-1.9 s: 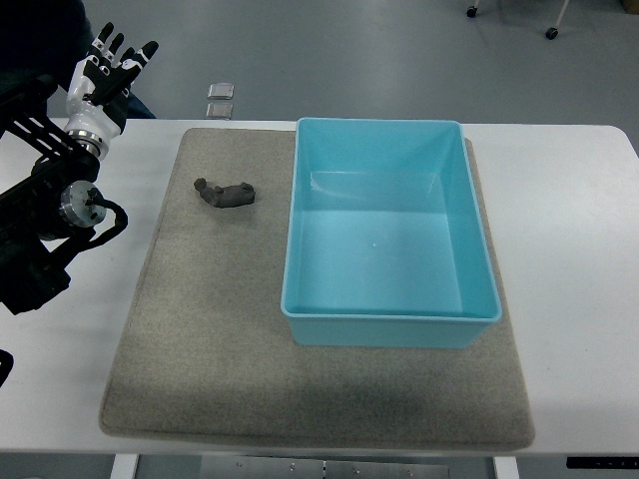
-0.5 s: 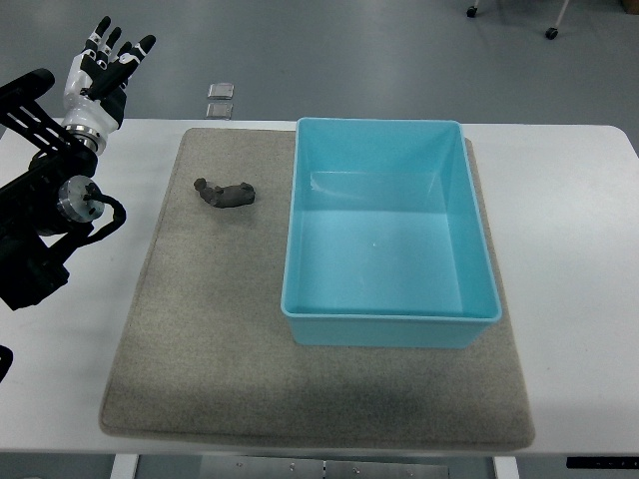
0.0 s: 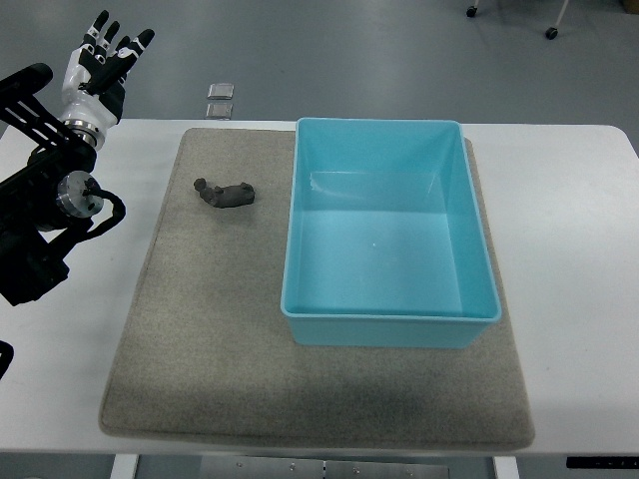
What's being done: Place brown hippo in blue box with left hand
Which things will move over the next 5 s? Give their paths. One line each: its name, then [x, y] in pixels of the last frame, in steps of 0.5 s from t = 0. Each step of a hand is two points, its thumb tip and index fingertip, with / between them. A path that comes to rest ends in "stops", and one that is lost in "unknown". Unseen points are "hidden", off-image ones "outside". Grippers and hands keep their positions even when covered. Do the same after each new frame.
brown toy hippo: [226, 195] [226, 195] [226, 195] [226, 195] [226, 195] [226, 195] [226, 195] [226, 195] [225, 195] [223, 195] [226, 175]
black and white robot hand: [151, 32]/[106, 12] [165, 41]/[118, 8] [195, 55]/[151, 0] [215, 100]/[202, 12] [220, 171]/[234, 89] [217, 201]/[239, 128] [222, 209]/[244, 148] [227, 214]/[249, 164] [230, 212]/[248, 177] [233, 205]/[243, 186] [238, 183]/[245, 169]

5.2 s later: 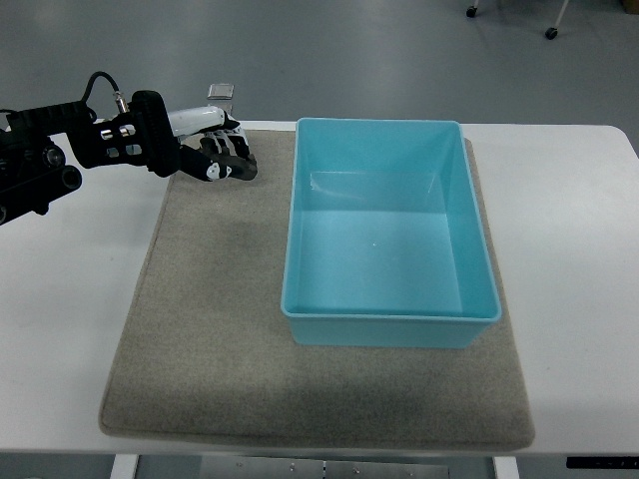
brown toy hippo: [229, 163] [230, 62] [350, 141] [397, 223] [400, 277] [389, 271] stops
black and white robot hand: [241, 171]/[248, 157] [242, 72]/[249, 54] [358, 153]/[370, 138] [402, 236]/[416, 225] [404, 291]/[418, 282] [394, 299]/[452, 263] [411, 185]/[454, 98] [337, 73]/[335, 6] [207, 0]/[162, 0] [145, 1]/[105, 0] [128, 26]/[103, 21]

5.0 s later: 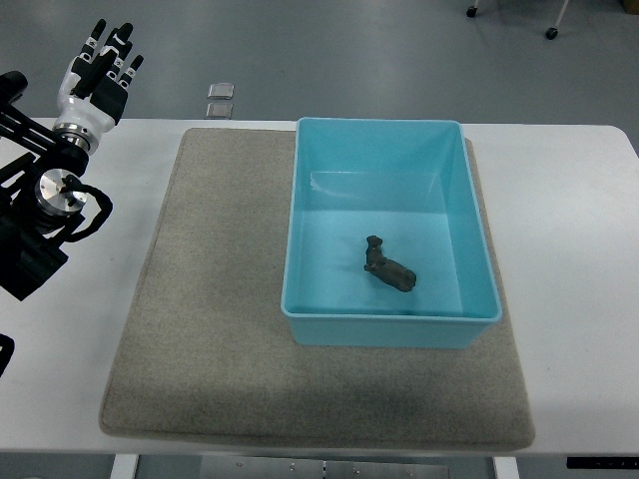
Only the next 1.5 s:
black and white robot hand: [128, 26]/[103, 21] [137, 39]/[113, 34] [146, 52]/[123, 46] [155, 65]/[133, 59]

